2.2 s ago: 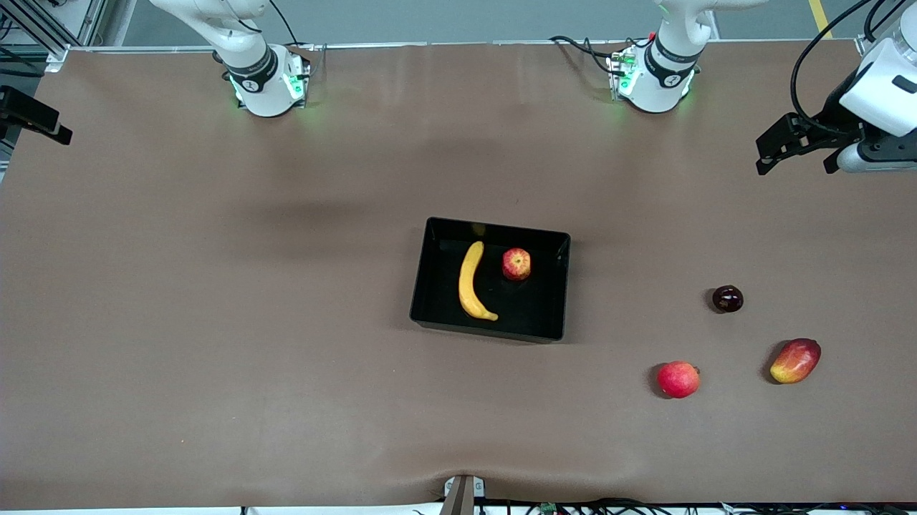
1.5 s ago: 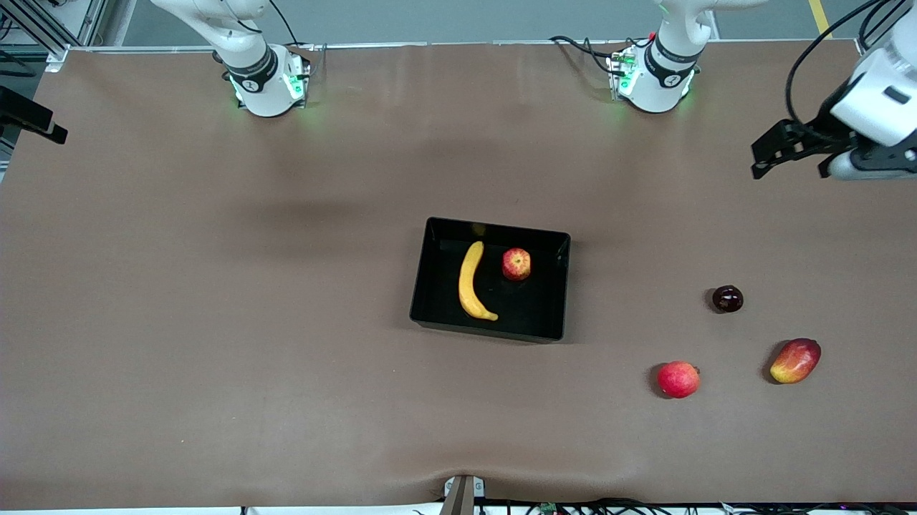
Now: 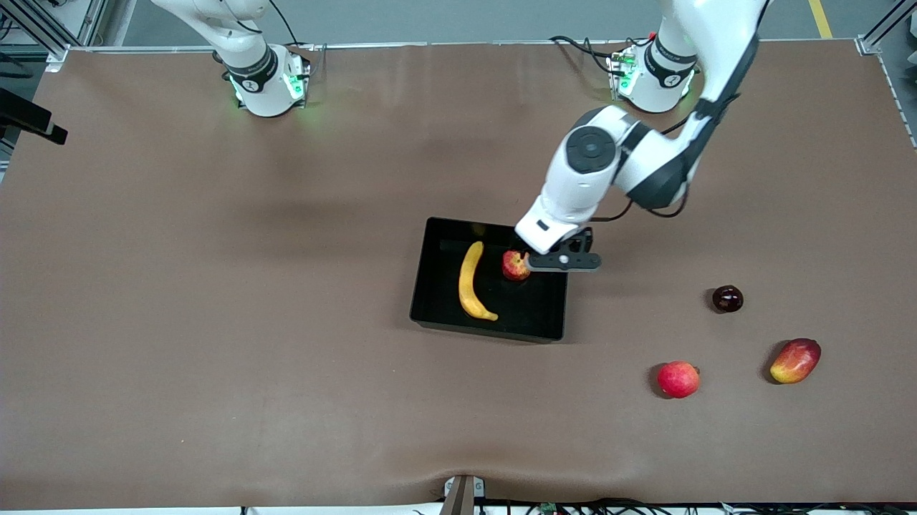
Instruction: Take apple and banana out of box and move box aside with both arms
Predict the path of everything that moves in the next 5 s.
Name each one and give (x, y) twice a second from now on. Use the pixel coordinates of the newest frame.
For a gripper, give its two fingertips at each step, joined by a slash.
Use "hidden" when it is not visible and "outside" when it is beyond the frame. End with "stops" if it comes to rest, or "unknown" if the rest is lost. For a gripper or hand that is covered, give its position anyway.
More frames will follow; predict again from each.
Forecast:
red-yellow apple: (516, 263) hidden hidden (524, 272) (574, 300) (671, 332) (739, 346) (746, 359) (736, 367) stops
robot's left gripper: (522, 255)/(564, 256) (497, 262)/(536, 260) (499, 268)/(531, 265) (502, 277)/(529, 274) (545, 303)/(578, 300) (664, 335)/(699, 337) (730, 343)/(764, 350) (735, 357)/(765, 367) (716, 366)/(745, 375) (720, 367)/(752, 376) (722, 366)/(767, 376)

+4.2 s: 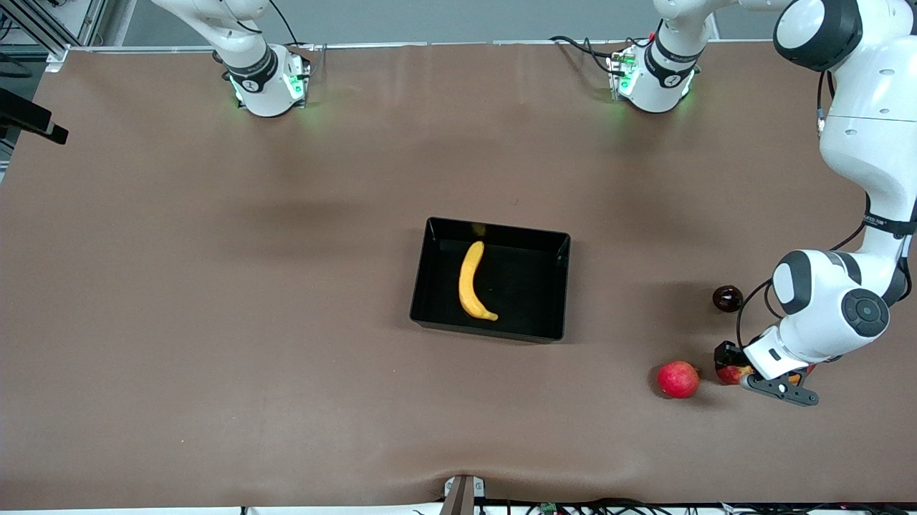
yellow banana: (471, 283) (471, 283) (471, 283) (471, 283) (471, 283) (470, 284) (469, 284) (469, 285) (471, 290) (482, 295) (550, 300)
robot's left gripper: (719, 367)/(747, 375) (726, 369)/(768, 381) (698, 354)/(744, 365) (564, 322)/(609, 328) (475, 291)/(517, 297) (446, 281)/(484, 286) (446, 281)/(474, 284) (452, 284)/(466, 286) (447, 291)/(462, 293) (461, 295)/(477, 296) (543, 318)/(560, 319)

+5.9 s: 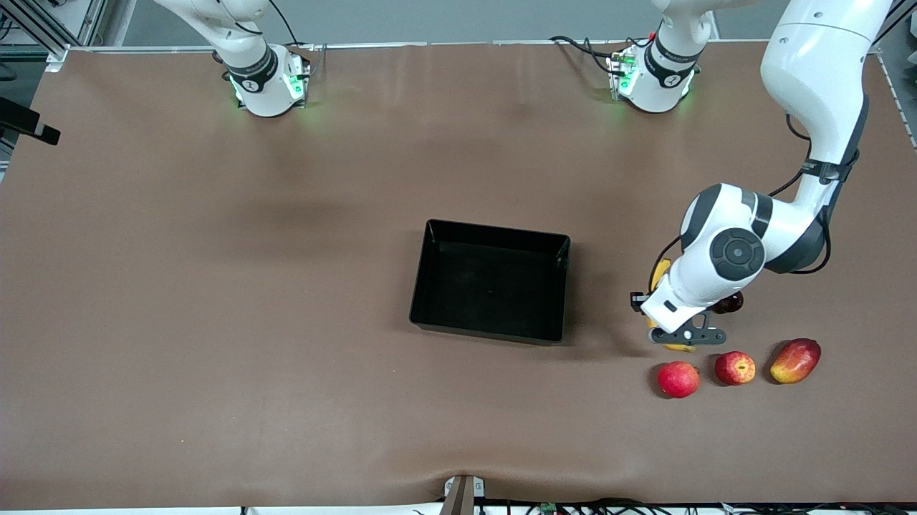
yellow banana: (665, 308) (668, 308) (671, 309) (673, 309) (683, 310) (686, 315) stops
black rectangular box: (490, 282) (490, 282) (490, 282) (490, 282) (490, 282) (490, 282) (490, 282) (471, 292) (438, 301) (304, 300) (207, 289)
robot's left gripper: (643, 311)/(659, 311) (647, 308)/(661, 308) (660, 310)/(674, 310) (656, 314)/(670, 313) (667, 316)/(681, 315) (670, 320)/(684, 319) (663, 327)/(692, 326) (666, 326)/(708, 326) (700, 304)/(753, 302) (732, 285)/(791, 278) (758, 250)/(821, 240)
robot's right gripper: outside/(53, 135) (11, 137)/(63, 141) (50, 151)/(100, 151) (137, 175)/(186, 175) (278, 209)/(326, 216) (370, 230)/(413, 240) (413, 251)/(447, 257) (422, 264)/(427, 265) (372, 269)/(375, 270) (234, 259)/(237, 260) (122, 265)/(124, 266)

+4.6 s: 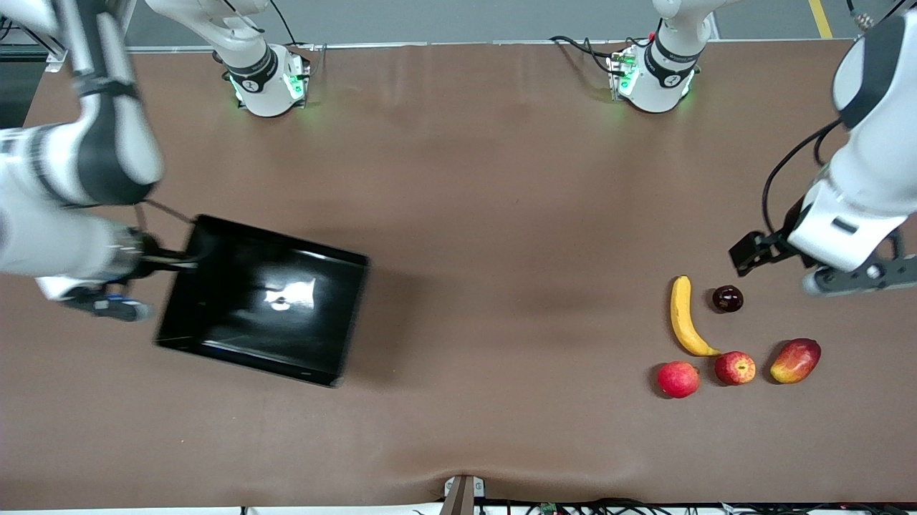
black rectangular box: (264, 299) (185, 285) (181, 276) stops
robot's left gripper: (740, 272)/(800, 264) (763, 242)/(829, 233) (767, 212)/(833, 206) (759, 202)/(821, 197) (756, 204)/(819, 200) (758, 204)/(821, 199) (759, 203)/(822, 199) (759, 203)/(822, 199) (759, 203)/(821, 199) (757, 203)/(819, 199) (753, 194)/(814, 191)
robot's right gripper: (193, 262)/(196, 262) (113, 266)/(115, 266) (114, 259)/(115, 259) (107, 256)/(125, 255) (20, 288)/(71, 276) (6, 200)/(67, 196) (30, 134)/(90, 138) (37, 110)/(96, 117) (30, 119)/(91, 123) (24, 120)/(85, 124) (20, 120)/(79, 125)

